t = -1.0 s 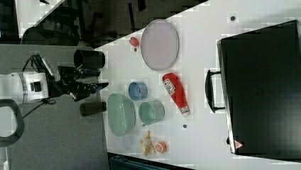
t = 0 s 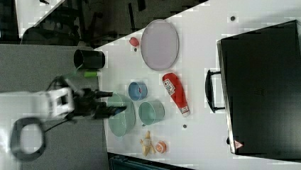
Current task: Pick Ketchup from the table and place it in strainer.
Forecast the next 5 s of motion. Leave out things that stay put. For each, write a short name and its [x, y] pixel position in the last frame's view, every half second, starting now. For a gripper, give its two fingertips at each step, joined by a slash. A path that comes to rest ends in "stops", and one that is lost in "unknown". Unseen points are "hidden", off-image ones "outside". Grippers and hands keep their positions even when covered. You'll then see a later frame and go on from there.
red ketchup bottle: [176, 93] [176, 93] [175, 92] [174, 92] [172, 92] [154, 96] [126, 99] [101, 102] [107, 107] [113, 112] [117, 114]
black two-finger gripper: [127, 108]/[112, 94] [153, 96]/[143, 91] [167, 91]/[160, 89] [172, 91]/[165, 89] [178, 91]/[170, 90] [162, 95]/[155, 94] [134, 100]/[128, 99] [109, 103]/[103, 103] [113, 109]/[107, 108] [117, 116]/[111, 114] [115, 116]/[108, 114]

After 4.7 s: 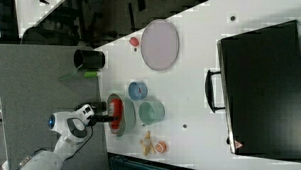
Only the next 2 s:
black two-finger gripper: [119, 118]/[113, 117] [112, 114]/[104, 112] [105, 111]/[96, 104] [97, 108]/[91, 92] [91, 106]/[87, 81]

